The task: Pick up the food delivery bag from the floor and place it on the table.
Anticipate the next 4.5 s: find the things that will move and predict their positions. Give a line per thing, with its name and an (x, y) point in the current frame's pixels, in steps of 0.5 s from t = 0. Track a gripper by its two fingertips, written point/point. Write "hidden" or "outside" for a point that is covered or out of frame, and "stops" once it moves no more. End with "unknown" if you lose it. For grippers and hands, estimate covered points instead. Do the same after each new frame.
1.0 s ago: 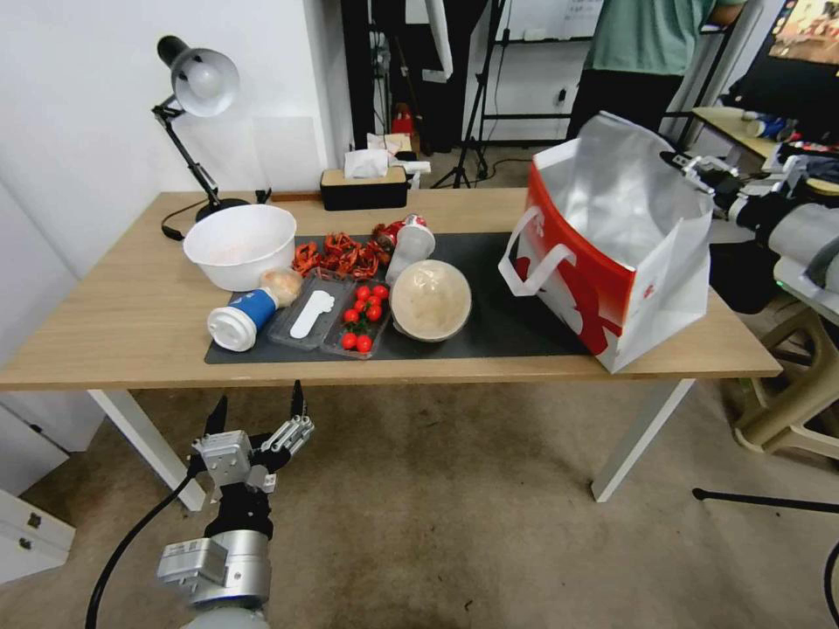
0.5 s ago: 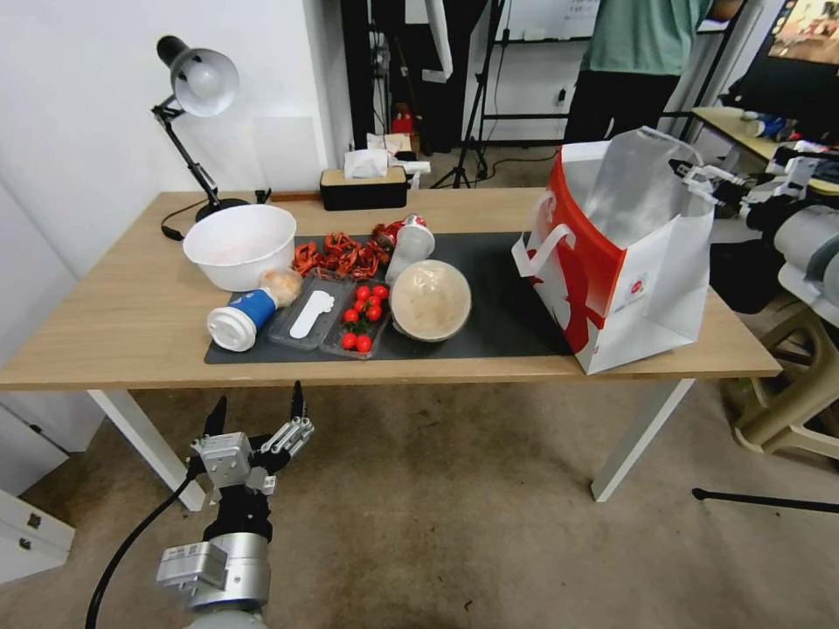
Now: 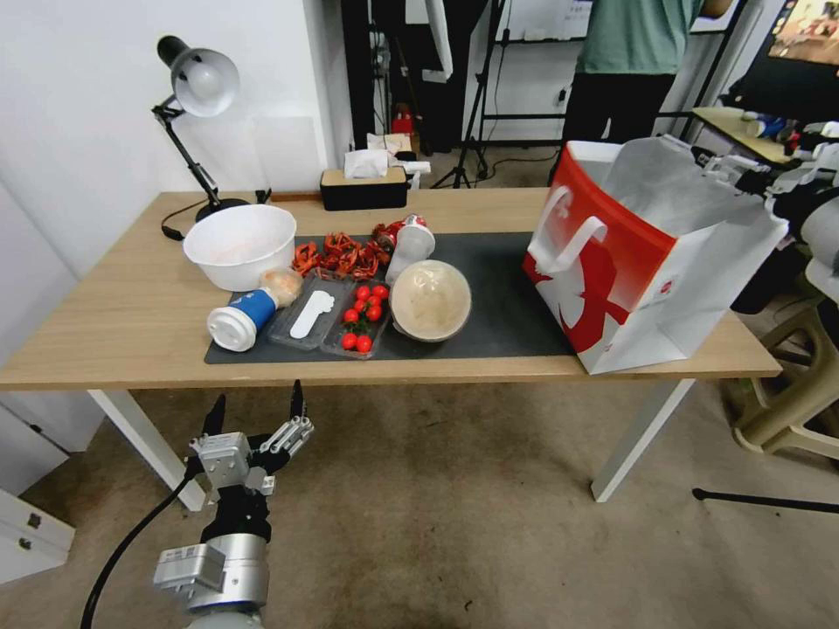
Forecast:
robot's left gripper: (227, 395)/(299, 381) (225, 391)/(298, 377) (227, 389)/(300, 375) (231, 389)/(304, 376) (247, 397)/(318, 388) (256, 404)/(324, 397) stops
robot's right gripper: (758, 158)/(697, 146) (748, 166)/(685, 159) (706, 164)/(644, 166) (656, 225)/(590, 234) (655, 321)/(588, 328) (625, 373)/(563, 376) (613, 387)/(554, 389) (608, 394)/(550, 395) stops

